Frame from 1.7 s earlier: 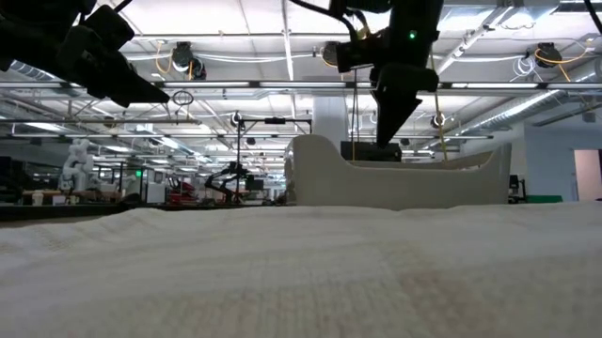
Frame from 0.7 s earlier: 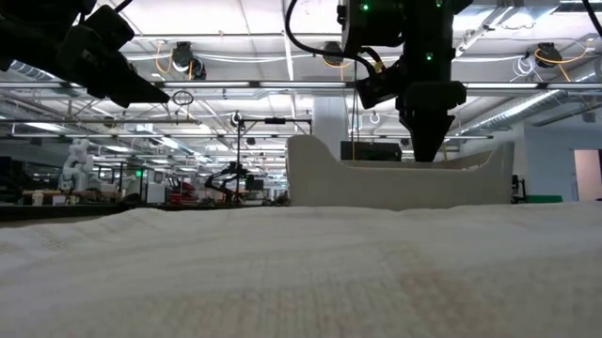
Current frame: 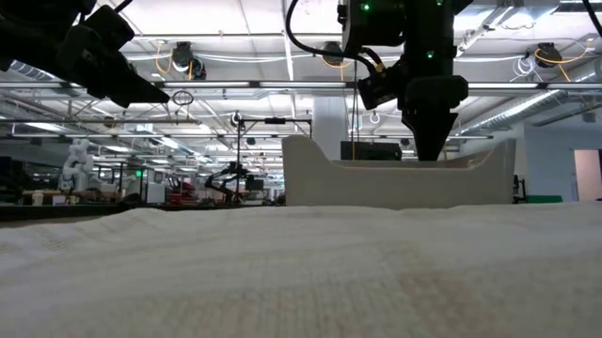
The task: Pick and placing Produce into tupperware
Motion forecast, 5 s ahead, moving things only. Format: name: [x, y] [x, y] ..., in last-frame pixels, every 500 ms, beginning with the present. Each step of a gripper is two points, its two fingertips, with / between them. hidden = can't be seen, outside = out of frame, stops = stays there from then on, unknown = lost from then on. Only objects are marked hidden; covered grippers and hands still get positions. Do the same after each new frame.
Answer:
robot's left gripper: [169, 100]/[169, 100] [169, 100]/[169, 100] [169, 100]/[169, 100] [169, 100]/[169, 100] [169, 100]/[169, 100] [169, 100]/[169, 100] [169, 102]/[168, 101] [169, 102]/[168, 102] [172, 95]/[171, 94] [176, 81]/[175, 80] [177, 50]/[176, 50]
robot's right gripper: [430, 167]/[430, 167] [429, 166]/[429, 166] [393, 163]/[393, 163] [358, 154]/[358, 154] [352, 152]/[352, 152] [326, 148]/[326, 148] [324, 159]/[324, 159] [323, 155]/[323, 155] [336, 70]/[336, 70] outside outside

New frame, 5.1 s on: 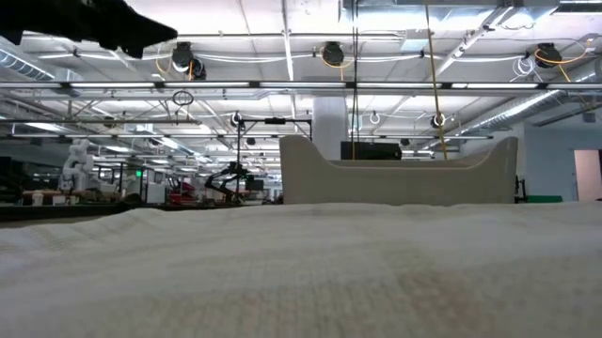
robot's left gripper: [177, 38]/[177, 38] [175, 7]/[175, 7] [174, 5]/[174, 5] outside [156, 19]/[156, 19] [156, 16]/[156, 16] [156, 14]/[156, 14] [158, 18]/[158, 18] [164, 27]/[164, 27] [189, 37]/[189, 37] [192, 60]/[192, 60]
robot's right gripper: outside outside outside outside outside outside outside [502, 2]/[502, 2] [484, 19]/[484, 19] [476, 33]/[476, 33] [476, 40]/[476, 40]

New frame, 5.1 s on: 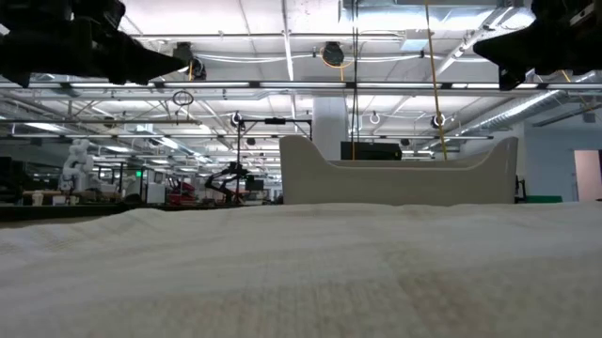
robot's left gripper: [187, 62]/[187, 62] [169, 73]/[169, 73] [157, 82]/[157, 82] [153, 83]/[153, 83] [146, 72]/[146, 72] [150, 72]/[150, 72] [149, 72]/[149, 72] [150, 83]/[149, 82] stops
robot's right gripper: [474, 46]/[474, 46] [472, 50]/[472, 50] [475, 49]/[475, 49] [475, 51]/[475, 51] [475, 50]/[475, 50] [475, 49]/[475, 49] [469, 66]/[469, 66] stops

